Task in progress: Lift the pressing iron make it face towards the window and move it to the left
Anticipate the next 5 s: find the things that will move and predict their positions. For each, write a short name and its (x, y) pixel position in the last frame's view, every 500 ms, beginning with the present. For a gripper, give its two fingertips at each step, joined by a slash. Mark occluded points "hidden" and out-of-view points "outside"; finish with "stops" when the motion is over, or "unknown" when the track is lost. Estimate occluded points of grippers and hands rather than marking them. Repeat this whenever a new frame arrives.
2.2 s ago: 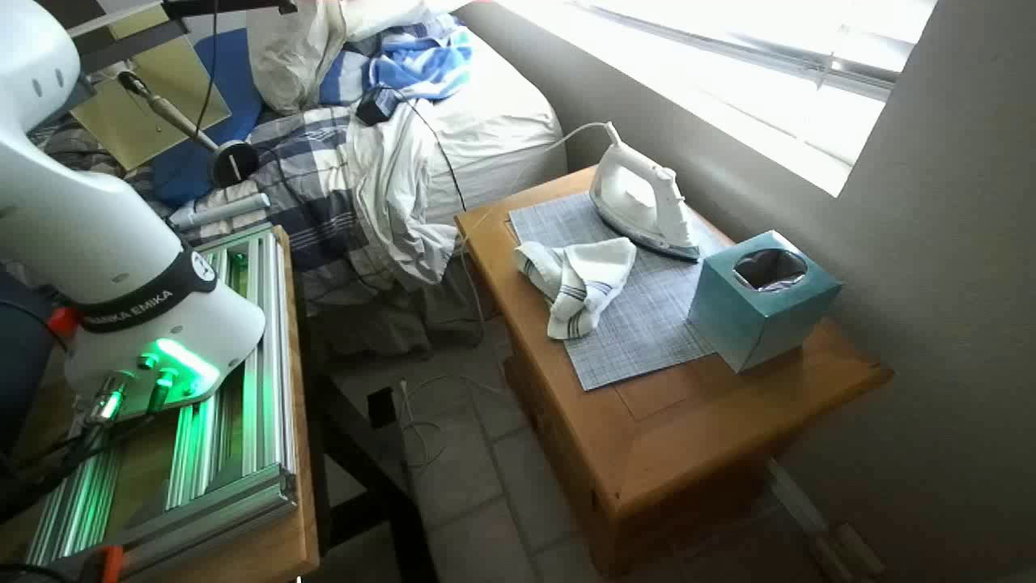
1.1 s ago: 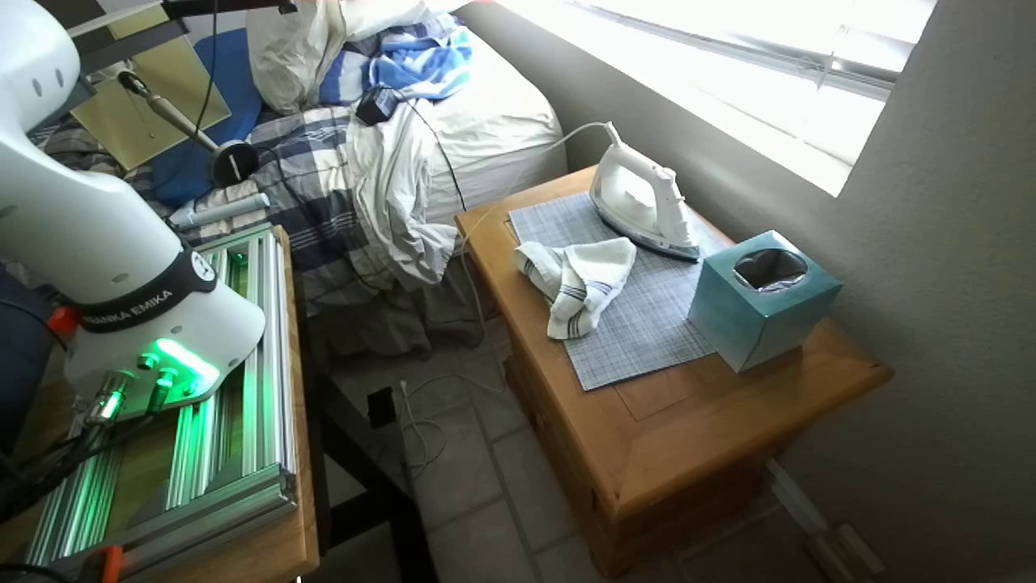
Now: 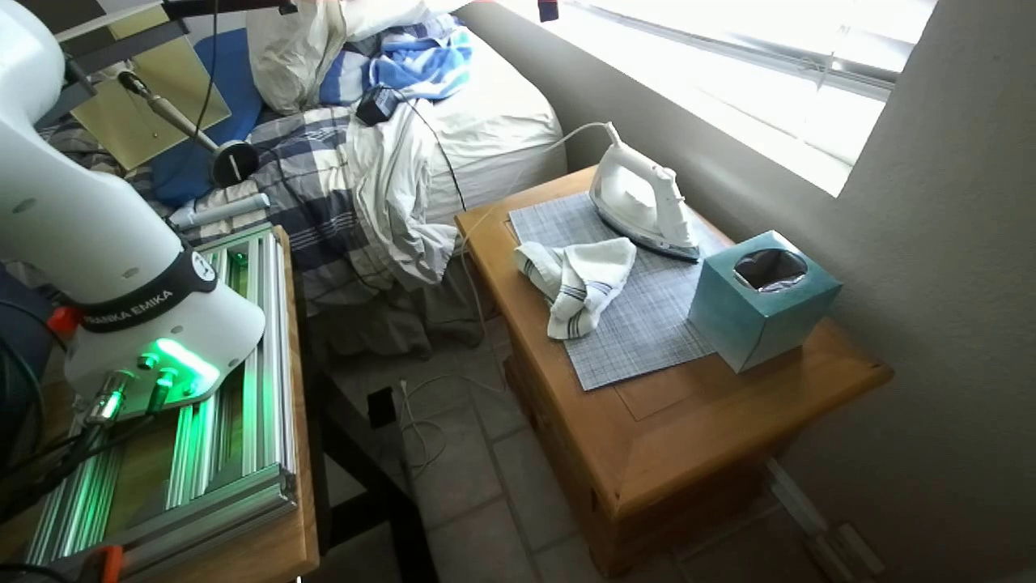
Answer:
white clothes iron: (641, 204) (641, 204) (641, 204) (641, 204) (641, 204) (641, 204) (641, 204) (641, 204) (643, 201) (620, 198) (597, 195)
gripper: (551, 19)/outside (612, 65)/(629, 26) (618, 61)/(636, 22) (614, 86)/(636, 46) (616, 139)/(641, 106) (620, 164)/(649, 136) (625, 178)/(655, 153) (630, 183)/(650, 167) (632, 181)/(644, 172) (615, 185)/(627, 175) (596, 179)/(602, 169)

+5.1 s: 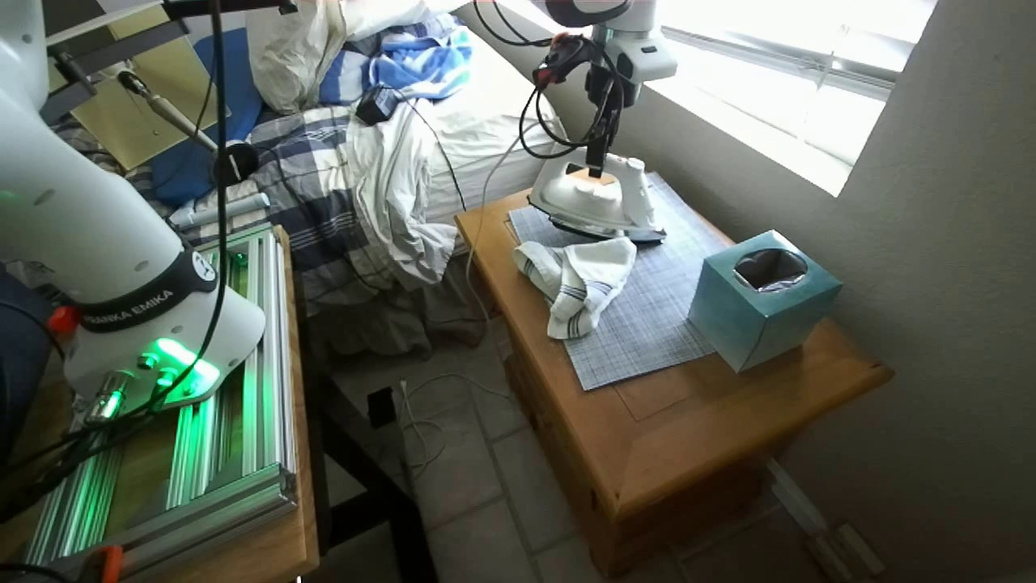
white clothes iron: (594, 194) (579, 194) (565, 186) (553, 172) (544, 177) (547, 181) (555, 178) (560, 177) stops
gripper: (594, 178)/(599, 168) (583, 180)/(580, 170) (574, 169)/(565, 161) (560, 149)/(550, 142) (554, 160)/(544, 153) (551, 170)/(541, 163) (562, 160)/(552, 153) stops

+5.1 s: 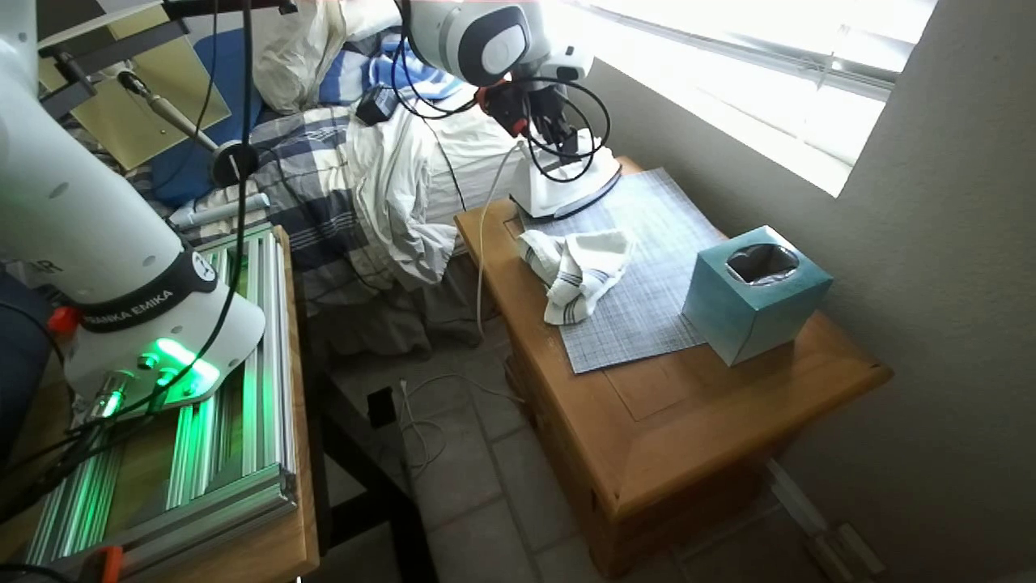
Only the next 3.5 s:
gripper: (565, 162)/(556, 154) (552, 188)/(544, 180) (550, 193)/(540, 182) (554, 187)/(531, 166) (541, 165)/(519, 146) (495, 105)/(479, 92) (441, 58)/(419, 59) (436, 58)/(413, 61)

